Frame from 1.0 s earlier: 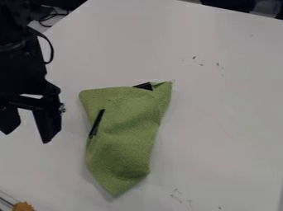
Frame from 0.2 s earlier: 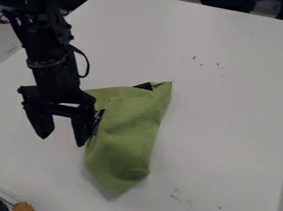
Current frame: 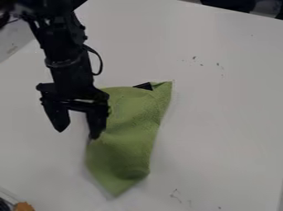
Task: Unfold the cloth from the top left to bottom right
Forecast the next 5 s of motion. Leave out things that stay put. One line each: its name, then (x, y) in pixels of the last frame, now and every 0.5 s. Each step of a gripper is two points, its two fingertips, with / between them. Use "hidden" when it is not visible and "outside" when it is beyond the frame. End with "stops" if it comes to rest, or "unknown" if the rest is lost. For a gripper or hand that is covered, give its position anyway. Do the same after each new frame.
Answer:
green cloth: (125, 130) (124, 130) (121, 130) (119, 130) (122, 130) (131, 131) (145, 134) (167, 138) (186, 142) (189, 144) (185, 145)
black robot gripper: (61, 131)/(94, 139) (70, 137)/(101, 144) (79, 139)/(97, 144) (85, 143)/(93, 145) (96, 135)/(102, 137) (123, 125)/(129, 128) (163, 138)/(169, 141) (196, 141)/(202, 145) (218, 144)/(225, 148) (219, 135)/(235, 147) (213, 116)/(243, 140)

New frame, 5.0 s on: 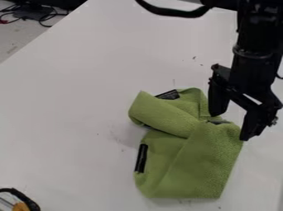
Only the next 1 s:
black robot gripper: (213, 116)/(243, 140) (190, 97)/(221, 121) (137, 97)/(172, 116)

